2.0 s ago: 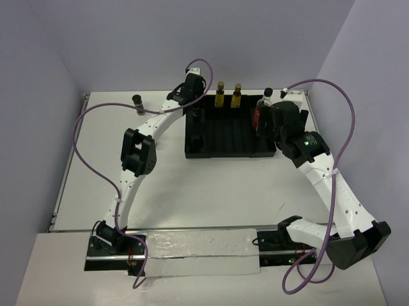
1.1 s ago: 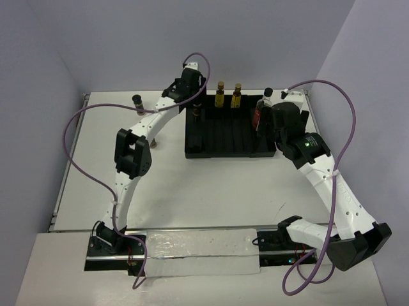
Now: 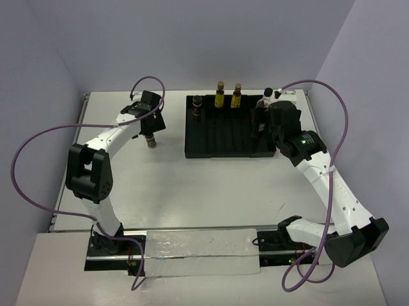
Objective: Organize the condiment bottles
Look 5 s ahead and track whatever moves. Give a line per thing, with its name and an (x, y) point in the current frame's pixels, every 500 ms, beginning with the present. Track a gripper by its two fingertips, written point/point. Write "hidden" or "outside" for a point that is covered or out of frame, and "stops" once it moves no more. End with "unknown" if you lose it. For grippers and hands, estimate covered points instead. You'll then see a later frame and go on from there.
red-brown spice jar with black cap: (150, 138) (150, 138) (150, 138) (161, 122) (176, 119) (193, 118) (194, 119) stops
robot's left gripper: (138, 135)/(157, 129) (142, 135)/(156, 129) (145, 134)/(152, 132) (155, 120)/(164, 117) (182, 109)/(191, 107) (188, 114)/(197, 113) (190, 117)/(198, 116) (187, 117)/(202, 117) (183, 114)/(200, 114) (125, 98)/(142, 90) (126, 108)/(143, 101)
robot's right gripper: (256, 127)/(281, 130) (256, 127)/(281, 130) (256, 128)/(280, 130) (255, 128)/(279, 130) (263, 126)/(289, 129) (265, 127)/(290, 131) (264, 127)/(290, 131) (264, 128)/(289, 131) (262, 131)/(287, 133) (256, 131)/(280, 133) (254, 128)/(278, 130)

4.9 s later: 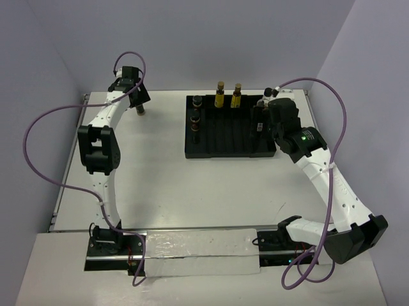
pale spice jar with black cap: (139, 105) (138, 105) (138, 105) (137, 106) (161, 99) (189, 122) (196, 132) (195, 139) stops
robot's left gripper: (127, 108)/(143, 101) (126, 105)/(142, 99) (130, 102)/(142, 98) (132, 103)/(140, 100) (156, 94)/(166, 93) (186, 117)/(196, 116) (191, 126)/(201, 126) (190, 131)/(200, 132) (190, 133)/(200, 134) (185, 134)/(203, 135) (176, 100)/(198, 99)

